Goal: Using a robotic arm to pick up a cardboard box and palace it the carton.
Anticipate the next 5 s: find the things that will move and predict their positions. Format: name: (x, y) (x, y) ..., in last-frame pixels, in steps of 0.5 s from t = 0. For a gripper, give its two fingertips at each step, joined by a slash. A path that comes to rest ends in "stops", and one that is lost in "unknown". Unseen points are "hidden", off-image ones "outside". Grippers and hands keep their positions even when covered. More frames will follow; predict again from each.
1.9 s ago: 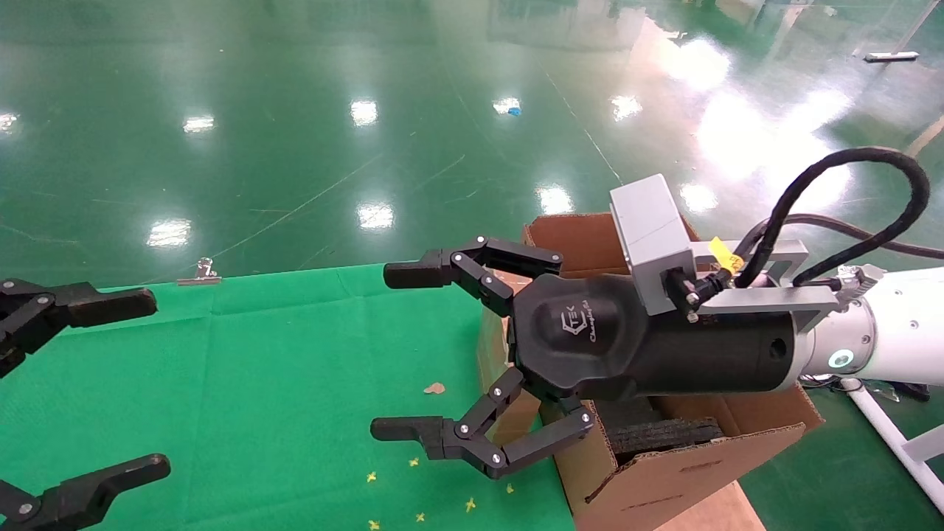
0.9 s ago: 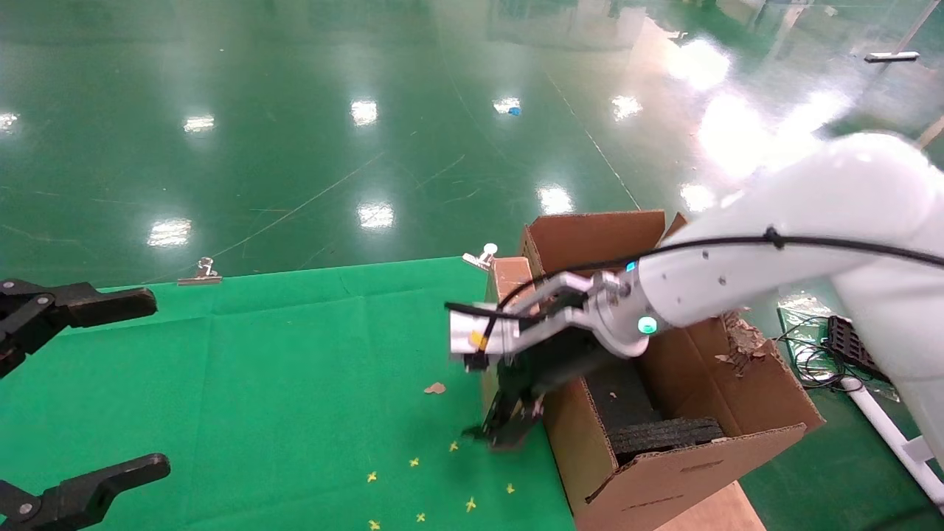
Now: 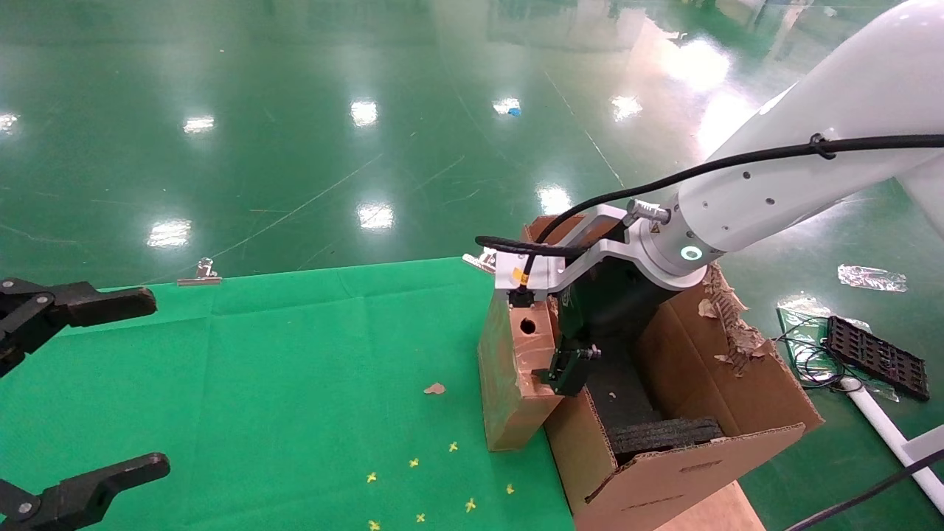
small cardboard box: (518, 355) (515, 353) (515, 353) (516, 353) (518, 353) (519, 353) (547, 235) (575, 117) (676, 237) (714, 301) (706, 320)
robot's left gripper: outside/(34, 373) outside/(34, 373) outside/(34, 373) outside/(34, 373) outside/(34, 373) (51, 525)/(45, 380) (74, 483)/(69, 401) (82, 450)/(80, 426) (82, 442)/(82, 434) (82, 449)/(80, 427) (74, 483)/(69, 401)
robot's right gripper: (533, 380)/(532, 317) (527, 351)/(539, 294) (513, 322)/(553, 291) (497, 339)/(544, 321) (497, 351)/(542, 331) (502, 354)/(538, 336) (501, 285)/(517, 277) (590, 157)/(601, 153) (685, 230)/(697, 228) (713, 290)/(725, 288) (714, 309)/(725, 307)

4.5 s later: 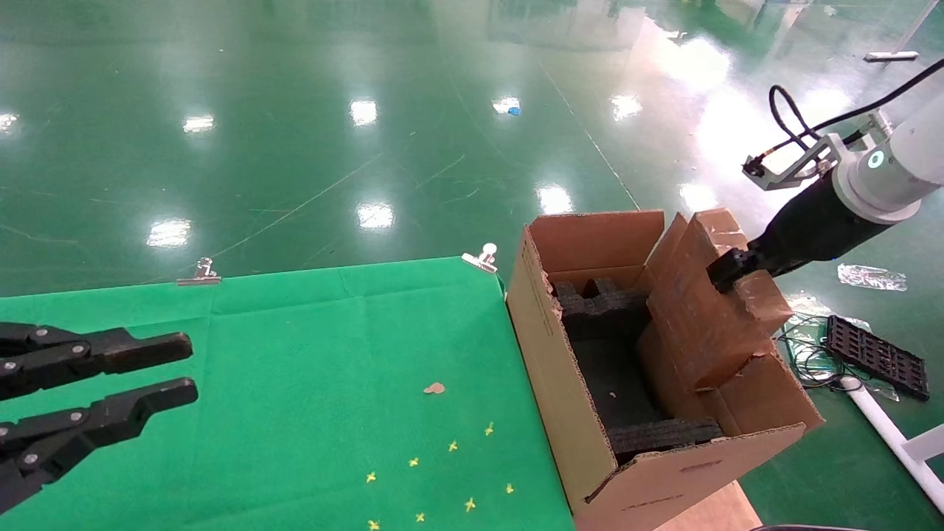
small cardboard box: (714, 301) (706, 320) (691, 330) (678, 340) (677, 342) (685, 355) (687, 358) stops
robot's left gripper: (82, 449)/(80, 427) (74, 483)/(69, 401) (52, 523)/(46, 380) outside/(34, 373) stops
robot's right gripper: (713, 290)/(725, 288) (714, 309)/(725, 307) (691, 324)/(700, 322) (668, 349)/(675, 347) (672, 350)/(679, 348) (678, 333)/(697, 328) (673, 283)/(710, 274) (644, 331)/(686, 321) (623, 339)/(662, 323) (624, 305)/(662, 285) (609, 263)/(645, 246)

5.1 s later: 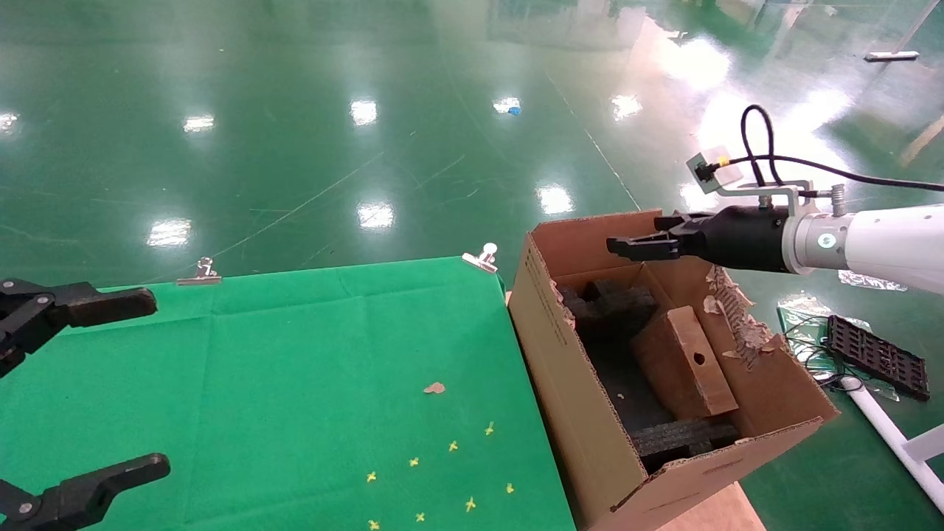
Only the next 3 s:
small cardboard box: (684, 363) (664, 373) (661, 375) (661, 375) hidden hidden (661, 375)
robot's right gripper: (602, 255)/(638, 236) (541, 247)/(572, 222) (481, 260)/(508, 221) (431, 305)/(451, 240) (395, 418)/(401, 303) (392, 445)/(395, 318) (393, 434)/(397, 312)

